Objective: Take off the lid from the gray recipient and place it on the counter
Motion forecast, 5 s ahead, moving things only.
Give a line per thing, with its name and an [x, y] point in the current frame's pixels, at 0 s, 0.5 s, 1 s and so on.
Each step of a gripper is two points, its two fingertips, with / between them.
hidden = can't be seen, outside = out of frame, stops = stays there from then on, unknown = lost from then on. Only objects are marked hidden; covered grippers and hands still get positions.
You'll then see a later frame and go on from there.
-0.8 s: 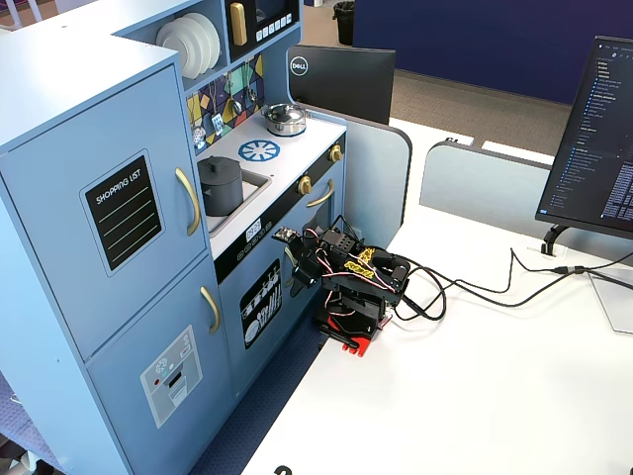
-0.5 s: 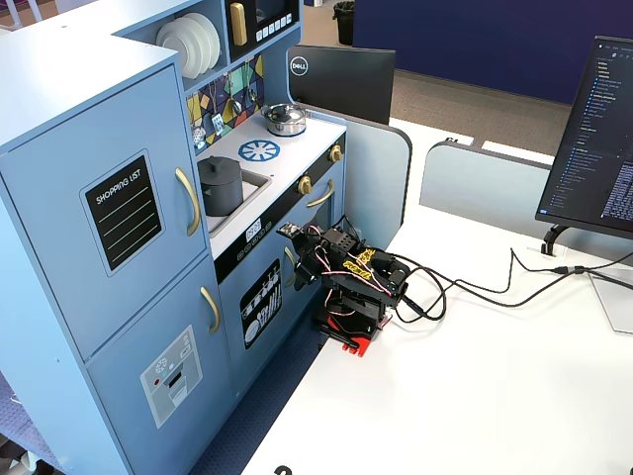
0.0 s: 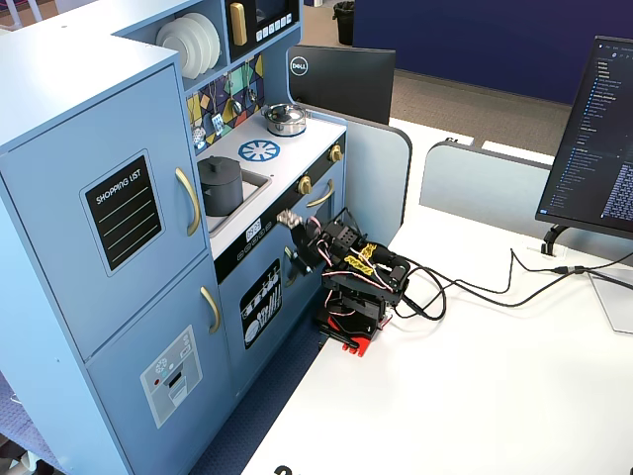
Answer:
gray pot lid: [219, 170] [219, 170] [219, 170] [219, 170] [219, 170] [219, 170] [219, 170] [219, 170] [216, 166] [224, 152] [262, 141]
black robot gripper: [288, 279]/[291, 277] [263, 226]/[269, 222] [241, 184]/[251, 176] [229, 182]/[242, 171] [217, 180]/[234, 166] [206, 177]/[225, 161] [205, 172]/[216, 162] [206, 169]/[213, 163] [204, 164]/[210, 158] [214, 148]/[221, 143] [254, 136]/[262, 132]

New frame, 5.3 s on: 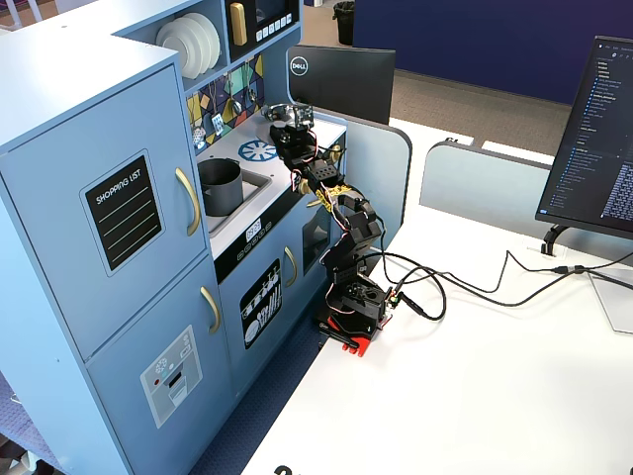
gray pot lid: [289, 135] [280, 147] [278, 158] stops
black robot gripper: [283, 130]/[291, 127] [274, 143]/[282, 139] [271, 155]/[279, 151] [267, 157]/[279, 153] [262, 157]/[280, 152] [257, 157]/[281, 151] [262, 147]/[289, 141] [271, 206]/[279, 201] [289, 285]/[292, 283] [292, 292]/[295, 290] [291, 294]/[294, 292]

